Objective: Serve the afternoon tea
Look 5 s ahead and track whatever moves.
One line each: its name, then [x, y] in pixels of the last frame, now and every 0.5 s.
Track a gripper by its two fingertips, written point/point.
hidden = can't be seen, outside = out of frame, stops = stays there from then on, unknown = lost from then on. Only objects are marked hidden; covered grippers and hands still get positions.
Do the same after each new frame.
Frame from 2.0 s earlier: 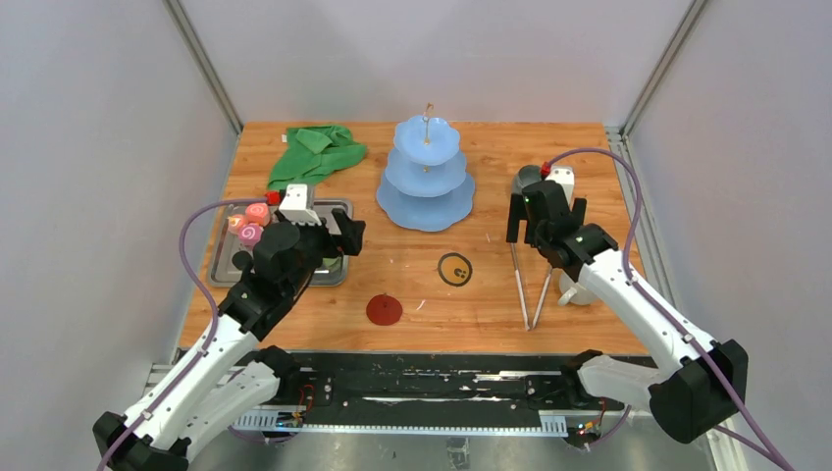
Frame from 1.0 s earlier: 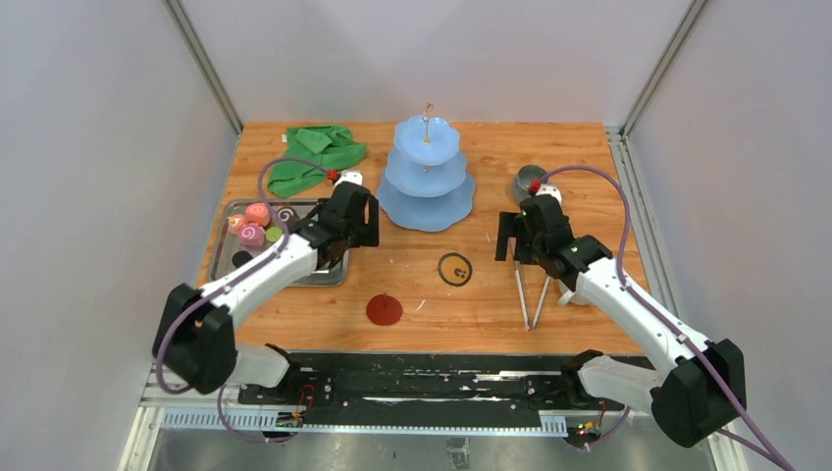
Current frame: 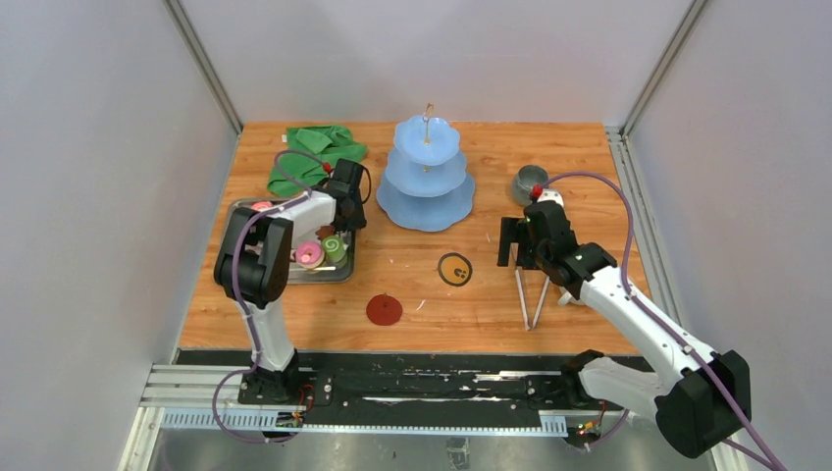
metal serving tray: [286, 241] [309, 234] [311, 234] [311, 234] [311, 234] [315, 240] [319, 255] stops
green swirl roll cake: [334, 248] [356, 238] [356, 238] [356, 238] [356, 238] [361, 242] [367, 248] stops
pink frosted donut: [309, 255] [333, 246] [333, 246] [333, 246] [333, 246] [337, 250] [345, 260] stops
brown star cookie: [325, 232] [344, 221] [345, 221] [345, 221] [345, 221] [348, 226] [352, 235] stops
white iced star cookie: hidden [309, 246] [309, 246] [309, 246] [309, 246] [314, 253] [323, 265] stops
pink swirl roll cake: hidden hidden [277, 230] [277, 230] [277, 230] [280, 241] [286, 256] [286, 258] [286, 258] [286, 258] hidden
black round cookie: hidden hidden [270, 255] [270, 255] [270, 255] [274, 263] [284, 280] stops
green macaron: hidden [299, 228] [299, 228] [299, 228] [299, 228] [301, 235] [305, 248] stops
chocolate swirl roll cake: hidden hidden [309, 211] [309, 211] [309, 211] [311, 218] [312, 230] [312, 232] hidden hidden hidden
coral round pastry: [261, 211] hidden [279, 208] [279, 208] [279, 208] [281, 217] [282, 233] [282, 234] hidden hidden hidden
small orange cupcake: hidden hidden [259, 220] [259, 220] [259, 220] [261, 229] [264, 248] [264, 250] hidden hidden hidden
robot's left gripper: [351, 228]/[361, 226] [364, 211]/[377, 208] [279, 177]/[298, 169] [250, 177]/[266, 168] [243, 191]/[257, 183] [247, 212]/[261, 202] [243, 234]/[256, 222] [267, 221]/[292, 207] [293, 224]/[329, 215] [315, 227]/[351, 223] [319, 226]/[354, 221]
robot's right gripper: [502, 252]/[540, 254] [502, 253]/[540, 254] [500, 258]/[537, 257] [491, 254]/[528, 252] [490, 254]/[526, 252] [489, 253]/[525, 251] [487, 253]/[523, 251] [501, 245]/[539, 244] [505, 266]/[542, 270] [511, 281]/[547, 289] [523, 286]/[561, 296]

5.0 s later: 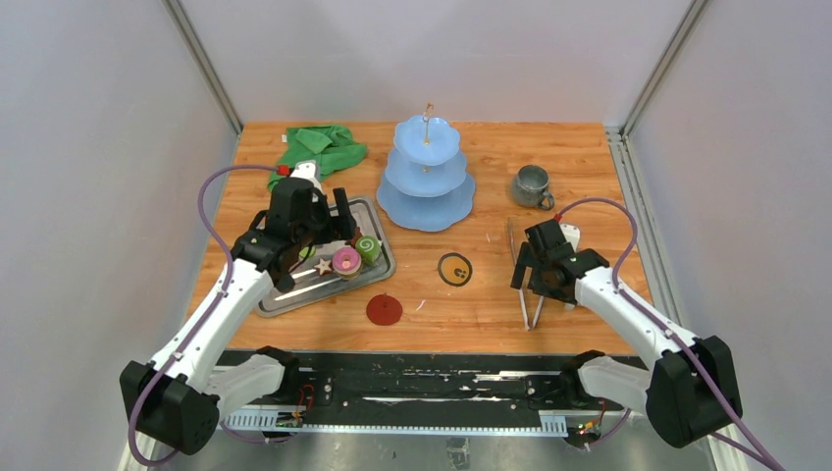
metal serving tongs: [529, 277] [528, 276] [521, 270] [513, 268] [508, 267] [508, 267] [508, 267] [507, 268] [506, 271] [479, 285] [444, 274]
robot's left gripper: [319, 225]/[355, 221] [320, 225]/[355, 220] [320, 225]/[356, 220] [318, 224]/[354, 220] [318, 223]/[354, 220] [318, 222]/[354, 218] [318, 222]/[355, 218] [318, 222]/[354, 218] [314, 223]/[351, 219] [291, 225]/[329, 215] [286, 229]/[323, 217]
robot's right gripper: [521, 285]/[559, 295] [509, 283]/[546, 291] [506, 273]/[538, 278] [501, 275]/[522, 275] [496, 274]/[531, 272] [495, 270]/[531, 271] [492, 268]/[525, 270] [500, 266]/[513, 267] [507, 272]/[509, 271] [471, 289]/[475, 286] [431, 278]/[440, 270]

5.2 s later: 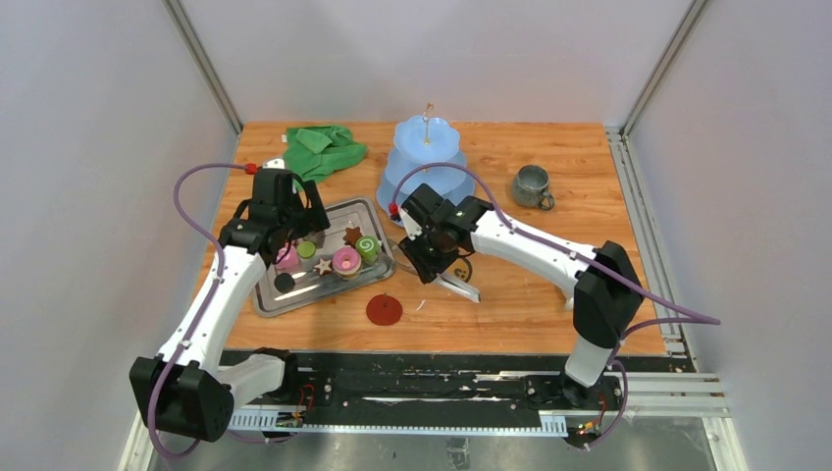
metal serving tongs: [433, 271] [424, 268] [415, 266] [415, 259] [463, 240] [479, 219] [482, 197] [472, 191] [475, 192] [476, 207] [448, 255]
green swirl roll cake: [368, 248] [367, 247] [367, 246] [368, 236] [414, 199] [438, 175] [451, 159] hidden hidden hidden hidden
robot's right gripper: [424, 281]/[434, 272] [413, 280]/[424, 270] [408, 275]/[419, 265] [411, 263]/[413, 261] [459, 242]/[462, 240] [499, 220]/[503, 218] [480, 196]/[483, 194] [467, 192]/[472, 189] [461, 192]/[473, 187] [480, 210]/[493, 205] [434, 266]/[444, 256]

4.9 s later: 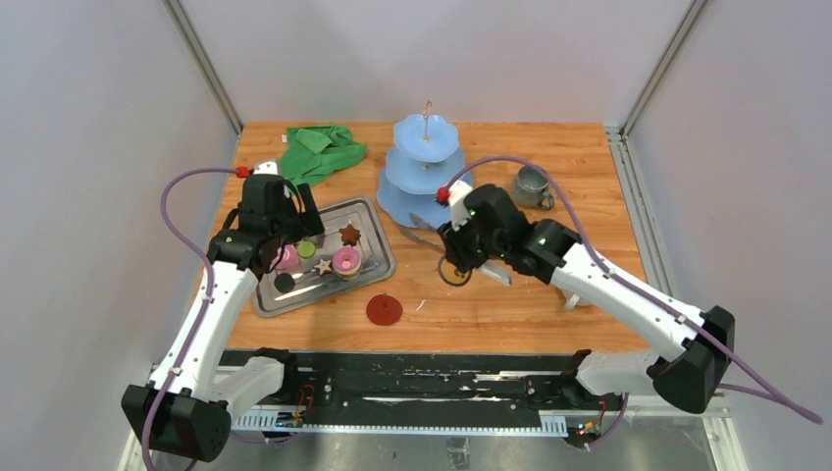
metal serving tongs: [456, 252] [416, 264] [405, 267] [398, 270] [396, 271] [395, 272] [394, 271] [392, 270] [385, 269] stops
pink frosted donut: [346, 261] [346, 261] [346, 261] [346, 261] [344, 258] [341, 256] [338, 256] [336, 255] [334, 252] stops
robot's left gripper: [279, 230]/[317, 219] [278, 233]/[316, 221] [277, 235]/[316, 223] [278, 235]/[316, 223] [278, 235]/[316, 223] [277, 235]/[316, 223] [278, 235]/[316, 223] [287, 245]/[323, 233] stops
robot's right gripper: [449, 256]/[460, 246] [403, 271]/[413, 262] [395, 275]/[405, 265] [394, 284]/[403, 273] [394, 285]/[405, 272] [393, 282]/[398, 275] [392, 281]/[400, 271] [389, 283]/[400, 270] [383, 281]/[394, 267] [376, 275]/[386, 263] [379, 274]/[388, 264]

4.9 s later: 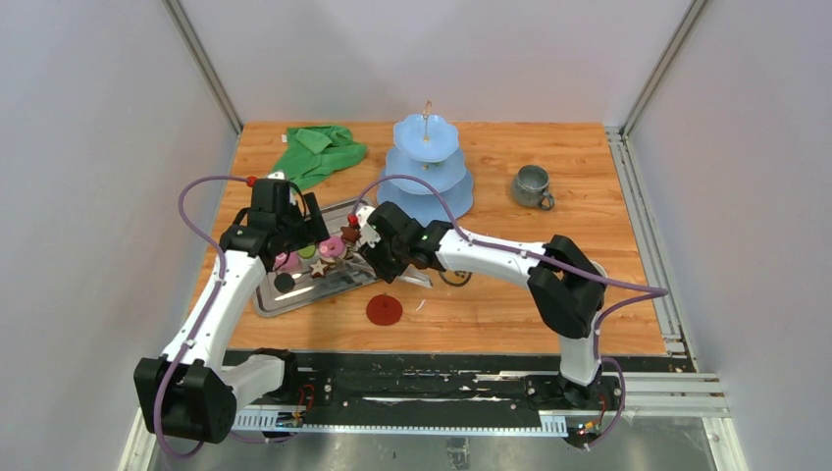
metal serving tongs: [381, 268] [396, 265] [429, 252] [448, 226] [439, 208] [428, 194] [425, 190] [425, 191] [424, 193] [428, 200] [441, 224]
pink frosted donut: [331, 248] [346, 245] [379, 222] [403, 187] [404, 169] [403, 156] stops
robot's left gripper: [289, 243]/[324, 231] [284, 236]/[321, 224] [279, 227]/[316, 215] [280, 229]/[317, 217] stops
robot's right gripper: [378, 275]/[387, 264] [394, 272]/[403, 261] [440, 248]/[452, 238] [447, 224]/[460, 217] [432, 205]/[446, 201] [423, 194]/[436, 192] [422, 190]/[435, 190] [420, 190]/[436, 189] [419, 193]/[436, 193] [422, 197]/[440, 197] [435, 227]/[444, 225]

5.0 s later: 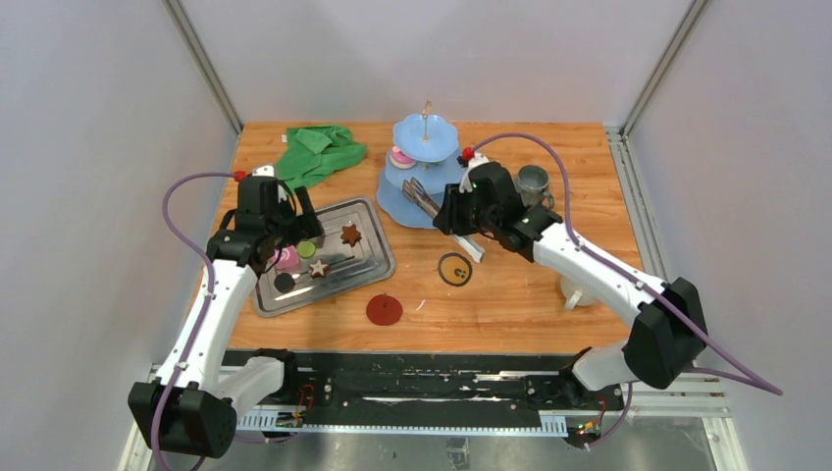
metal serving tongs: [443, 221] [408, 259] [399, 260] [392, 259] [387, 258] [404, 253] [455, 244] [465, 224] [462, 214] stops
brown star cookie: [350, 234] [350, 234] [350, 234] [350, 233] [351, 232] [361, 220] [415, 202] [432, 180] [431, 173] stops
robot's right gripper: [434, 222]/[443, 221] [401, 264]/[411, 256] [394, 268]/[406, 260] [384, 264]/[396, 255] [384, 261]/[392, 255] [393, 250]/[402, 244] [454, 249]/[464, 244] [462, 221]/[473, 218] [452, 210]/[463, 208] stops

